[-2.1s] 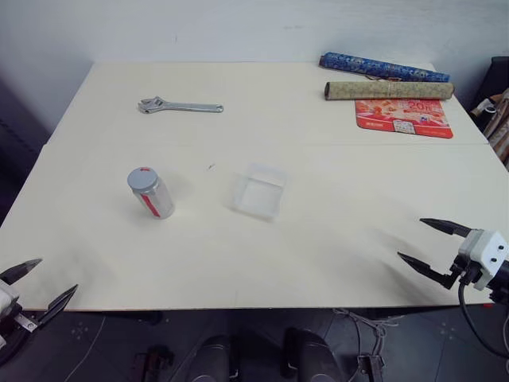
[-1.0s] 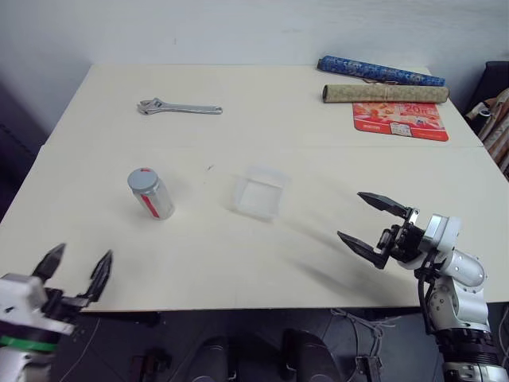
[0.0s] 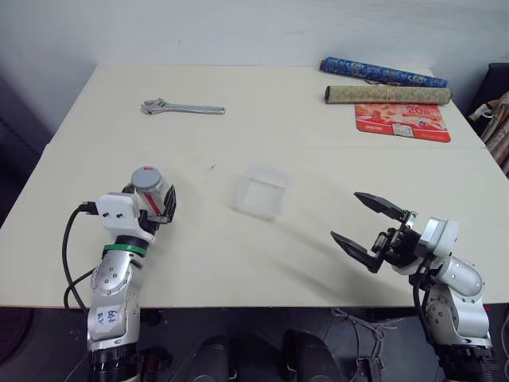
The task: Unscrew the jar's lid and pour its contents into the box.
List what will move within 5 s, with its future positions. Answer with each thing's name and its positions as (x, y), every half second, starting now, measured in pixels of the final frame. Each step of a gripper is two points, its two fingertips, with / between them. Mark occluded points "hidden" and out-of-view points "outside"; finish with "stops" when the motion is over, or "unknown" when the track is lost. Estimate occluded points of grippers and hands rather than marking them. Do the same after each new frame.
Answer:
silver jar with red stripe: (152, 194) (157, 193) (213, 180) (253, 178) (262, 190) (265, 200) (260, 194) (262, 191) (262, 193) (263, 195) (265, 197)
round grey lid with red mark: (143, 179) (151, 177) (210, 161) (254, 156) (263, 168) (266, 179) (259, 171) (262, 168) (262, 170) (264, 173) (266, 175)
left gripper: (133, 182)/(173, 185) (143, 181)/(174, 182) (210, 165)/(230, 183) (256, 161)/(270, 190) (266, 172)/(279, 203) (271, 182)/(283, 215) (266, 176)/(278, 207) (269, 173)/(282, 203) (268, 176)/(281, 204) (269, 178)/(281, 206) (271, 179)/(284, 208)
right gripper: (353, 193)/(330, 232) (353, 185)/(328, 223) (291, 146)/(274, 188) (249, 127)/(236, 171) (245, 145)/(239, 185) (243, 159)/(248, 199) (247, 132)/(246, 183) (240, 131)/(232, 178) (253, 134)/(245, 180) (265, 138)/(258, 183) (250, 141)/(243, 187)

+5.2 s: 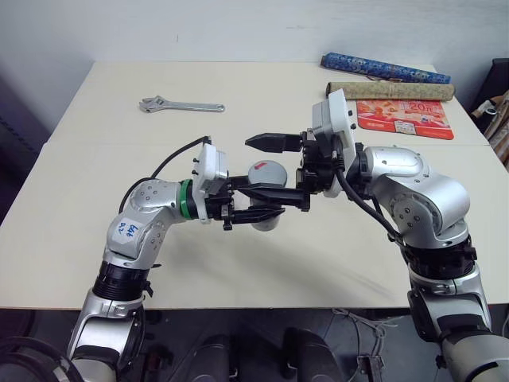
silver jar with red stripe: (266, 197) (266, 197) (267, 198) (259, 190) (238, 169) (217, 149) (231, 131) (263, 135) (266, 134) (198, 145) (132, 177)
round grey lid with red mark: (267, 176) (268, 176) (268, 177) (287, 184) (333, 199) (380, 214) (389, 217) stops
small brown bits: hidden hidden hidden hidden hidden hidden hidden hidden (273, 192) (273, 204) (274, 208)
left gripper: (272, 180)/(285, 209) (272, 180)/(285, 209) (272, 181)/(286, 210) (264, 174)/(278, 202) (242, 154)/(256, 180) (221, 135)/(235, 157) (237, 130)/(247, 132) (274, 137)/(283, 134) (278, 134)/(287, 138) (196, 137)/(216, 146) (120, 168)/(148, 172)
right gripper: (244, 142)/(236, 188) (254, 146)/(249, 191) (255, 152)/(253, 195) (273, 163)/(267, 194) (328, 172)/(314, 198) (382, 180)/(360, 203) (372, 177)/(351, 209) (360, 188)/(340, 219) (358, 191)/(338, 221) (352, 189)/(334, 226) (338, 194)/(322, 236)

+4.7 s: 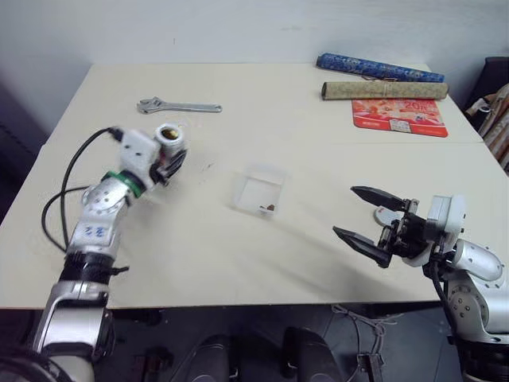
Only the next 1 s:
silver jar with red stripe: (170, 149) (106, 196) (96, 198)
left gripper: (163, 138)/(187, 150) (91, 188)/(122, 186) (81, 208)/(118, 210)
right gripper: (350, 188)/(332, 228) (329, 197)/(316, 241) (356, 206)/(340, 248)

